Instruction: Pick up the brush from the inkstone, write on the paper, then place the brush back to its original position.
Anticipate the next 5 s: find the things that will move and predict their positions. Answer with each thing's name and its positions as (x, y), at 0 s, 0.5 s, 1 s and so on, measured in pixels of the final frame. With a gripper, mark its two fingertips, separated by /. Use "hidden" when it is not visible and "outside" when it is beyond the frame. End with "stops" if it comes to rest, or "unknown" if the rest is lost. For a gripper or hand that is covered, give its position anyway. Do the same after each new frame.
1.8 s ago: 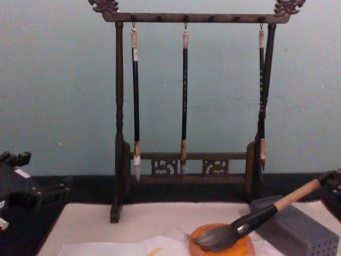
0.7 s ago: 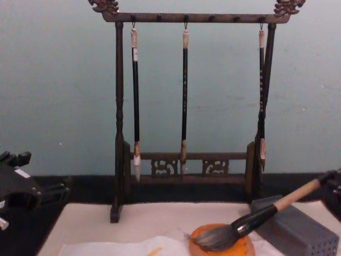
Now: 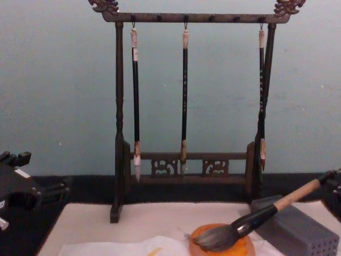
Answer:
robot's right gripper: (330, 181)/outside (330, 181)/outside (330, 181)/outside (333, 173)/outside (328, 170)/outside (320, 173)/outside (315, 163)/(339, 189) (307, 166)/(331, 193) (299, 165)/(323, 194) (293, 164)/(317, 192) (291, 165)/(315, 192)

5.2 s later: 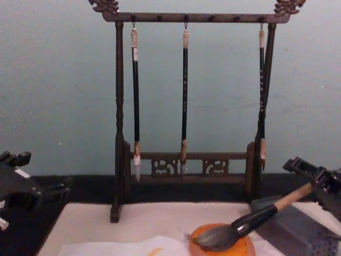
large calligraphy brush: (257, 218) (257, 218) (258, 219) (259, 217) (266, 196) (255, 182) (245, 168) (232, 154) (211, 149) (191, 154) (175, 165)
robot's right gripper: (291, 164)/(315, 192) (295, 170)/(310, 186) (301, 176)/(306, 181) (302, 173)/(306, 178) (297, 138)/(301, 143) (275, 110)/(280, 114) (257, 95)/(264, 97) (233, 88)/(240, 88) (209, 78)/(216, 79) (186, 81)/(193, 82) (170, 95)/(178, 95)

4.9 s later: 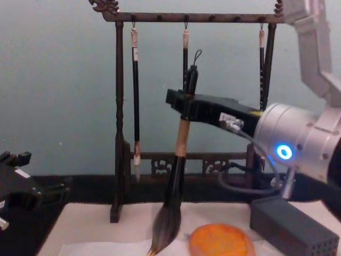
large calligraphy brush: (178, 164) (161, 170) (144, 178) (131, 187) (129, 192) (134, 193) (142, 191) (154, 187) (165, 182) (177, 167) (190, 145)
robot's right gripper: (172, 92)/(180, 92) (156, 97)/(164, 97) (138, 105)/(146, 104) (122, 112)/(131, 112) (114, 121)/(123, 121) (123, 122)/(131, 121) (134, 119)/(142, 119) (145, 115)/(153, 114) (158, 112)/(166, 111) (166, 104)/(174, 103) (181, 76)/(189, 76)

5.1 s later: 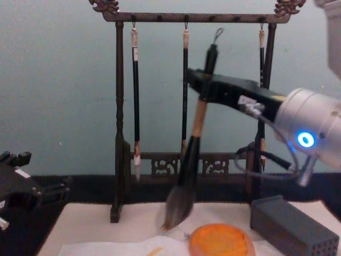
large calligraphy brush: (193, 141) (245, 138) (261, 156) (264, 170) (261, 176) (259, 182) (256, 188) (255, 190) (255, 192) (257, 194) (258, 197)
robot's right gripper: (192, 71)/(200, 71) (249, 68)/(256, 70) (277, 89)/(283, 93) (284, 109)/(289, 114) (284, 124)/(289, 129) (280, 130)/(284, 135) (282, 135)/(286, 140) (282, 140)/(286, 145) (281, 139)/(287, 145) (275, 132)/(290, 151) (272, 128)/(294, 155)

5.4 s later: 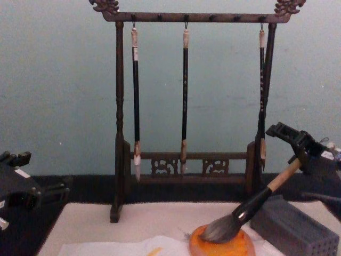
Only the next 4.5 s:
robot's right gripper: (274, 130)/(296, 157) (290, 135)/(312, 163) (303, 142)/(325, 172) (329, 147)/outside (312, 133)/outside (290, 161)/(336, 159) (287, 183)/(332, 176) stops

